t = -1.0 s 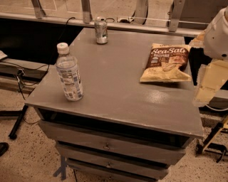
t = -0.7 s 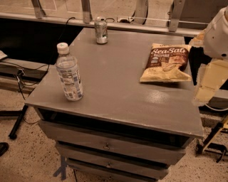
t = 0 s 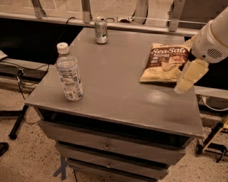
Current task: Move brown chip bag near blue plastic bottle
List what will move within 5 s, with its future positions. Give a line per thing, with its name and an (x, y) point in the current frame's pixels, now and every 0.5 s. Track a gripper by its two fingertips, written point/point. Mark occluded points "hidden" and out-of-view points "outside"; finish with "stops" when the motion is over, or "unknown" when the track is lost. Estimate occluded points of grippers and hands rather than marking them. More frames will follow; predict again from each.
brown chip bag: (167, 64) (167, 63) (168, 62) (167, 62) (166, 62) (152, 67) (135, 72) (120, 77) (112, 81) (111, 82) (110, 84)
robot gripper: (178, 91)/(184, 45) (172, 85)/(180, 50) (166, 80)/(175, 55) (162, 73)/(171, 58) (161, 64)/(166, 59) (148, 66)/(153, 61) (132, 69)/(136, 64) (117, 73)/(121, 68) (109, 77)/(113, 72) (108, 82)/(112, 72) (111, 90)/(115, 66)

